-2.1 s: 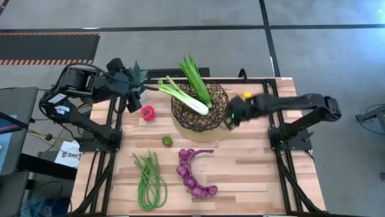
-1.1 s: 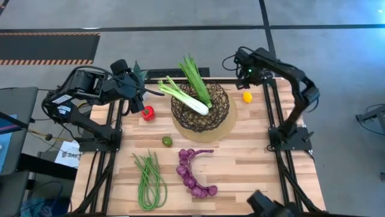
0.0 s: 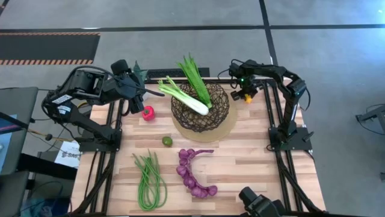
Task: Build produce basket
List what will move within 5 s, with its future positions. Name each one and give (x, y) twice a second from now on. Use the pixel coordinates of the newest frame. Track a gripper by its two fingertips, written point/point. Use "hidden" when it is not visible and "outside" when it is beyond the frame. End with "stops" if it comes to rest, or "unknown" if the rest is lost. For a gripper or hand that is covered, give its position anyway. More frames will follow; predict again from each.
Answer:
yellow lemon: (247, 97) (247, 97) hidden (228, 89) (214, 112) (210, 100) (210, 104) (210, 107) (211, 110) stops
robot's left gripper: (141, 77)/(146, 90) (141, 77)/(146, 90) (142, 82)/(148, 93) (144, 82)/(150, 93) (143, 86)/(148, 97) (143, 86)/(148, 97) (143, 86)/(148, 97) (143, 86)/(149, 97) (130, 99)/(137, 107) (128, 107)/(135, 115) (137, 102)/(142, 111)
robot's right gripper: (244, 101)/(250, 98) (243, 101)/(246, 99) (246, 85)/(250, 83) (228, 96)/(229, 92) (216, 116)/(217, 113) (212, 105)/(214, 102) (213, 111)/(215, 104) (214, 111)/(218, 100) (218, 110)/(222, 98) (234, 99)/(241, 87) (249, 99)/(255, 89)

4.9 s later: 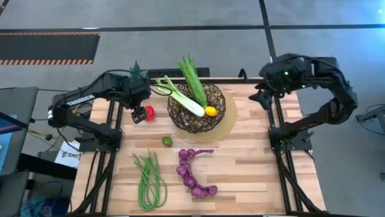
red bell pepper: (148, 113) (148, 113) (148, 113) (148, 113) (148, 113) (148, 113) (148, 113) (149, 114) (151, 115) (152, 114) (160, 105)
robot's left gripper: (137, 102)/(142, 112) (137, 102)/(141, 111) (146, 109)/(150, 117) (141, 109)/(146, 117) (142, 106)/(147, 114) (143, 108)/(148, 116) (143, 108)/(148, 116) (144, 109)/(148, 117) (147, 113)/(149, 116) (149, 114)/(149, 114) (148, 108)/(148, 108)
robot's right gripper: (248, 99)/(255, 89) (248, 99)/(255, 88) (246, 99)/(253, 89) (242, 100)/(249, 90) stops

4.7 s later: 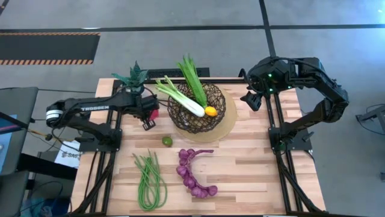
red bell pepper: (152, 113) (165, 100) (178, 96) (187, 111) (185, 115) stops
robot's left gripper: (147, 114)/(147, 114) (150, 99)/(150, 99) (173, 98)/(173, 98) (181, 111)/(181, 111) (179, 112)/(179, 113) (176, 110)/(176, 116) (159, 101)/(162, 108) (144, 122)/(148, 128) (138, 142)/(144, 145) (141, 144)/(146, 147) (139, 151)/(148, 155)

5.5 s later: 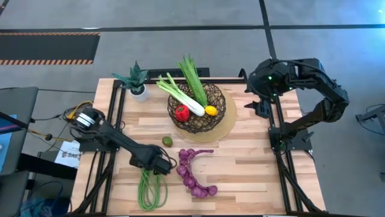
bundle of long green beans: (151, 183) (152, 183) (153, 184) (157, 177) (168, 162) (175, 139) (182, 114) (189, 87) (200, 94) (200, 108) (200, 114)
robot's left gripper: (147, 166)/(157, 169) (148, 168)/(159, 168) (156, 168)/(157, 168) (158, 162)/(158, 163) (164, 149)/(165, 149) (174, 125)/(175, 125) (181, 97)/(181, 97) (186, 58)/(186, 59) (206, 68)/(206, 68) (208, 93)/(208, 93) (208, 106)/(208, 106)
robot's right gripper: (244, 108)/(245, 93) (246, 121)/(243, 105) (248, 127)/(244, 111) stops

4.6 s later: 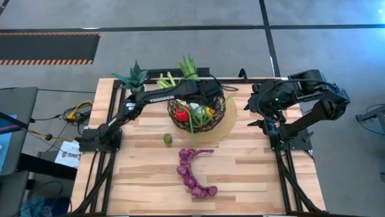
robot's left gripper: (208, 98)/(209, 98) (208, 105)/(209, 105) (210, 107)/(213, 111) (210, 99)/(214, 103) (203, 105)/(206, 110) (192, 124)/(192, 131) (195, 128)/(194, 134) (195, 146)/(193, 151) (196, 141)/(193, 146) (197, 134)/(193, 138) (201, 127)/(197, 130)
robot's right gripper: (247, 127)/(244, 111) (247, 127)/(244, 111) (247, 127)/(244, 111) (247, 127)/(244, 111) (247, 127)/(244, 111) (247, 127)/(244, 111) (246, 127)/(244, 111) (244, 125)/(244, 111) (238, 124)/(239, 110) (235, 123)/(237, 110) (234, 122)/(237, 111)

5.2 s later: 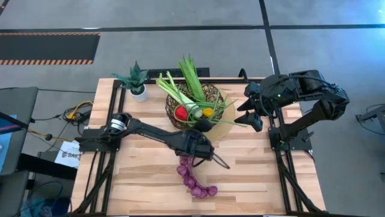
robot's left gripper: (203, 119)/(199, 123) (206, 101)/(206, 106) (192, 102)/(192, 106) (183, 121)/(184, 125) (173, 129)/(174, 134) (162, 133)/(163, 138) (162, 142)/(162, 146) stops
robot's right gripper: (234, 122)/(237, 111) (234, 122)/(237, 111) (234, 123)/(237, 111) (229, 153)/(231, 139) (215, 180)/(218, 165) (192, 190)/(195, 176) (183, 184)/(188, 171) (186, 183)/(191, 171) (189, 179)/(191, 173) (186, 180)/(186, 180) (191, 179)/(192, 178)

